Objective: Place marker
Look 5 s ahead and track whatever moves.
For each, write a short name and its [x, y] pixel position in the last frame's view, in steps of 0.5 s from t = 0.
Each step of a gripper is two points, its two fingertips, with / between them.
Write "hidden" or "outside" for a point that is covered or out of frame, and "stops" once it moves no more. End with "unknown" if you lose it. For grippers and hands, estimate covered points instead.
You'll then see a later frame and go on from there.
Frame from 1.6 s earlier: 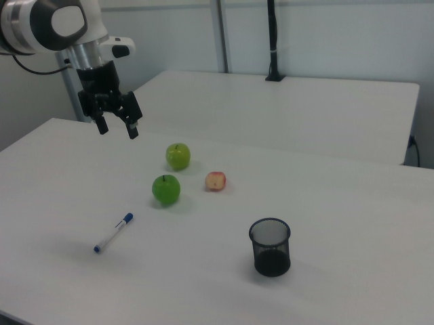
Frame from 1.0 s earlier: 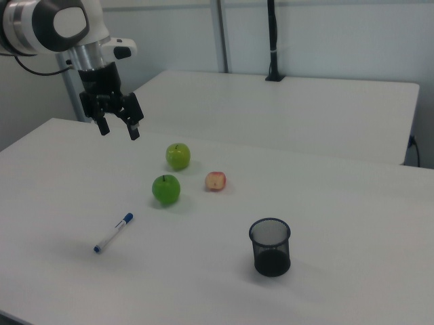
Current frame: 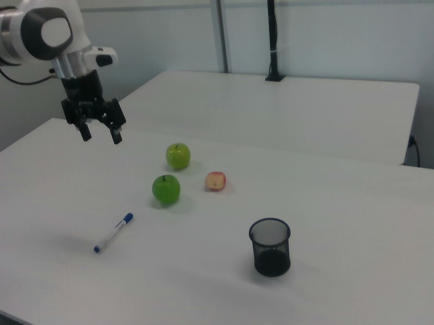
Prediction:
blue and white marker: [113, 233] [113, 233] [113, 233] [113, 233] [113, 233] [113, 233] [113, 233] [115, 234] [116, 229] [113, 208] [107, 174]
gripper: [119, 143]/[91, 141] [129, 177]/[102, 174] [133, 202]/[108, 197] [138, 216]/[113, 210] [140, 221]/[116, 215] [141, 224]/[119, 218] [138, 225]/[125, 222] [133, 224]/[129, 222] [134, 223]/[129, 222] [133, 200]/[128, 199] [126, 160]/[121, 159]

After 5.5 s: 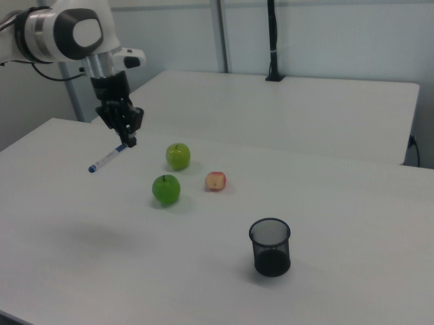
blue and white marker: [111, 156] [170, 173] [223, 186] [255, 185] [266, 197] [271, 213] [273, 224] [273, 234] [273, 239] stops
gripper: [135, 147]/[130, 146] [193, 160]/[188, 159] [248, 170]/[242, 169] [278, 162]/[272, 161] [291, 181]/[285, 179] [293, 194]/[287, 192] [296, 195]/[283, 191] [302, 196]/[272, 186] [288, 179]/[259, 170] [236, 152]/[208, 147] [167, 145]/[137, 142]

